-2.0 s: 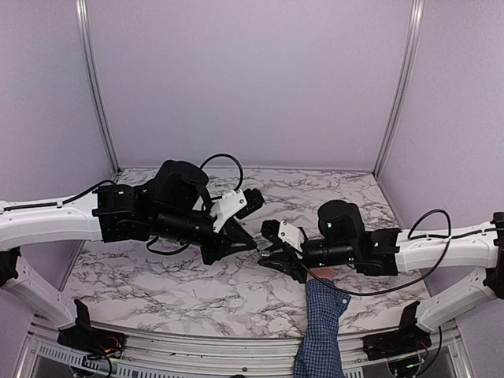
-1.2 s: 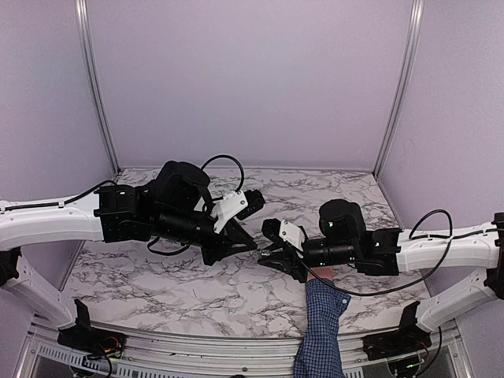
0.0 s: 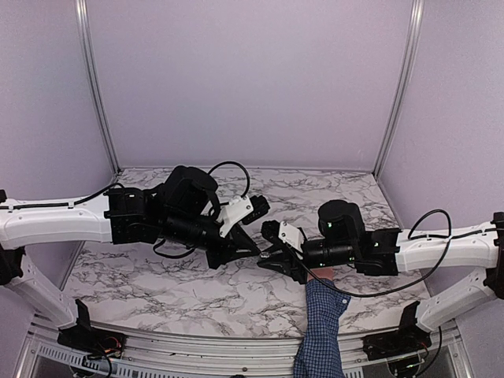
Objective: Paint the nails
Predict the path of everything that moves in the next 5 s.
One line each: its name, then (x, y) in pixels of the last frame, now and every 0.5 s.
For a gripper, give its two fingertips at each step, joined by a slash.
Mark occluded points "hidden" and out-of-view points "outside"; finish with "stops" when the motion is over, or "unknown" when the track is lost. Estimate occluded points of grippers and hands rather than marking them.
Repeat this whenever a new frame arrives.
clear nail polish bottle: (265, 258) (265, 260) (267, 258) (266, 256) (269, 246) (271, 233) (270, 231) (270, 232) (272, 240) (273, 254) (274, 252)
black brush cap: (256, 248) (257, 251) (259, 250) (259, 246) (263, 234) (267, 220) (267, 218) (268, 219) (270, 227) (273, 241) (274, 240)
robot's left gripper: (255, 248)/(256, 252) (256, 251)/(258, 256) (258, 250)/(260, 255) (256, 242)/(262, 256) (235, 215)/(246, 234) (248, 205)/(260, 216) (261, 206)/(270, 213) (267, 211)/(271, 214) (269, 221)/(272, 224) (277, 234)/(278, 238) (273, 234)/(274, 246)
robot's right gripper: (259, 264)/(260, 258) (258, 265)/(259, 260) (259, 265)/(260, 259) (256, 259)/(257, 254) (263, 250)/(264, 245) (264, 237)/(266, 233) (262, 236)/(265, 232) (263, 236)/(265, 232) (264, 246)/(265, 241) (268, 260)/(267, 254) (268, 263)/(267, 256)

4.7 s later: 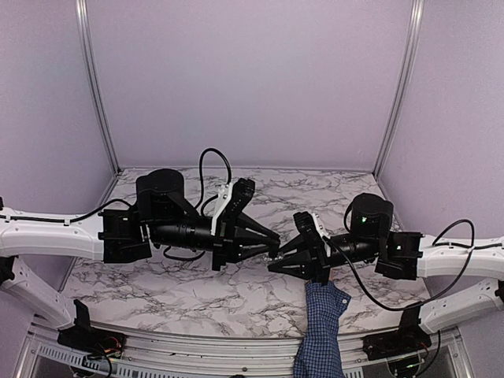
clear nail polish bottle: (274, 261) (274, 247) (274, 232) (274, 224) (274, 227) (274, 240) (275, 267) (275, 259) (275, 239) (274, 219) (274, 213)
black brush cap: (274, 248) (273, 234) (272, 219) (270, 212) (270, 214) (272, 226) (277, 254) (276, 246) (274, 227) (272, 208) (271, 201)
robot's left gripper: (278, 240)/(278, 246) (263, 224)/(267, 239) (254, 206)/(265, 218) (262, 204)/(273, 211) (271, 210)/(274, 213) (273, 224)/(275, 228) (279, 254)/(278, 259) (279, 253)/(276, 261) (261, 218)/(266, 234) (248, 194)/(259, 204) (262, 197)/(274, 205)
robot's right gripper: (269, 267)/(267, 261) (267, 252)/(267, 246) (265, 233)/(268, 228) (266, 229)/(269, 225) (266, 230)/(269, 226) (267, 244)/(268, 239) (272, 273)/(270, 267) (272, 277)/(269, 271) (265, 230)/(267, 224) (268, 218)/(271, 214) (267, 217)/(270, 214)

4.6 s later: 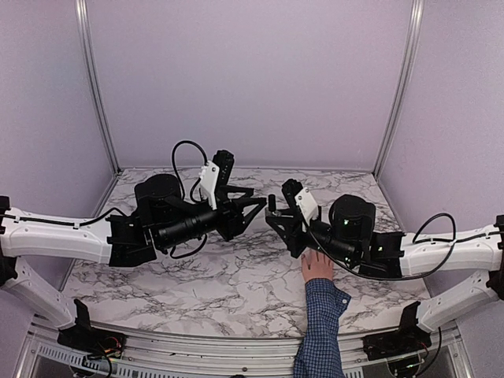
clear nail polish bottle: (274, 214) (273, 213) (273, 212) (272, 219) (271, 234) (266, 226) (266, 220) (266, 219) (268, 243) (270, 258) (273, 236)
black brush cap: (272, 202) (271, 200) (270, 199) (270, 207) (270, 221) (264, 214) (263, 208) (263, 207) (267, 230) (271, 245) (274, 223)
robot's left gripper: (253, 192)/(265, 202) (264, 199)/(273, 205) (270, 201)/(273, 204) (270, 209)/(273, 213) (272, 225)/(272, 231) (262, 207)/(268, 222) (257, 201)/(266, 212) (264, 208)/(267, 212) (269, 228)/(270, 233) (275, 254)/(272, 262) (259, 221)/(262, 238)
robot's right gripper: (268, 218)/(272, 215) (266, 217)/(270, 213) (265, 215)/(269, 211) (263, 224)/(265, 219) (264, 244)/(264, 237) (259, 232)/(261, 227) (259, 225)/(262, 220) (259, 225)/(261, 220) (261, 245)/(261, 239) (266, 274)/(264, 267) (262, 244)/(262, 238)

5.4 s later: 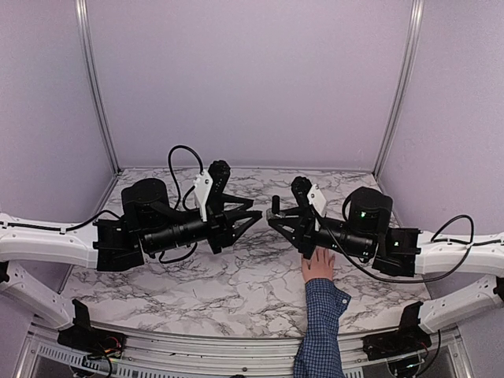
clear nail polish bottle: (276, 216) (277, 216) (279, 217) (278, 220) (275, 232) (269, 256) (267, 249) (269, 236) (271, 223) (274, 214) (273, 220)
black brush cap: (276, 204) (276, 204) (276, 205) (276, 207) (275, 219) (272, 244) (268, 237) (268, 223) (270, 211) (272, 202) (271, 208)
robot's left gripper: (252, 203)/(260, 214) (263, 197)/(274, 205) (271, 195)/(280, 201) (277, 201)/(280, 204) (281, 216)/(282, 221) (278, 246)/(275, 251) (267, 224)/(266, 243) (252, 198)/(259, 211) (257, 195)/(266, 203) (268, 194)/(274, 199) (273, 198)/(276, 201)
robot's right gripper: (270, 221)/(273, 217) (271, 220)/(275, 216) (271, 221)/(275, 218) (270, 224)/(273, 220) (267, 242)/(268, 236) (266, 272)/(264, 265) (261, 258)/(260, 251) (265, 226)/(267, 220) (269, 216)/(273, 212) (267, 219)/(270, 215) (267, 219)/(271, 215)

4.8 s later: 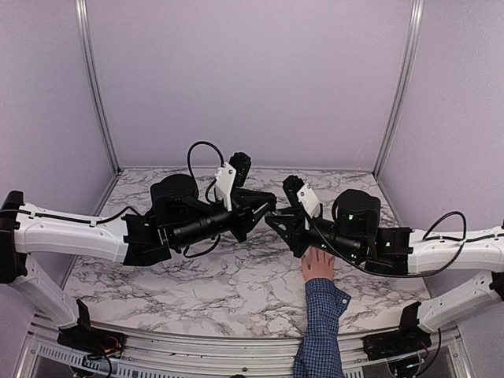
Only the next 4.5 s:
clear nail polish bottle: (274, 214) (271, 231) (268, 269) (267, 248) (266, 226) (268, 214) (269, 213) (267, 222) (264, 245) (263, 254)
black brush cap: (272, 202) (270, 218) (269, 257) (268, 236) (266, 214) (265, 203) (265, 202) (265, 211) (263, 233) (261, 242)
robot's left gripper: (271, 197)/(274, 200) (272, 207)/(274, 211) (273, 252)/(271, 258) (267, 245)/(264, 255) (246, 202)/(254, 216) (253, 197)/(263, 207) (264, 197)/(267, 199) (264, 203)/(267, 206) (266, 235)/(266, 241) (265, 246)/(263, 252)
robot's right gripper: (266, 219)/(270, 215) (264, 231)/(266, 226) (264, 277)/(262, 270) (260, 276)/(258, 270) (257, 235)/(259, 229) (262, 219)/(265, 214) (262, 217)/(266, 213) (260, 223)/(263, 219) (258, 258)/(258, 252) (258, 272)/(256, 265)

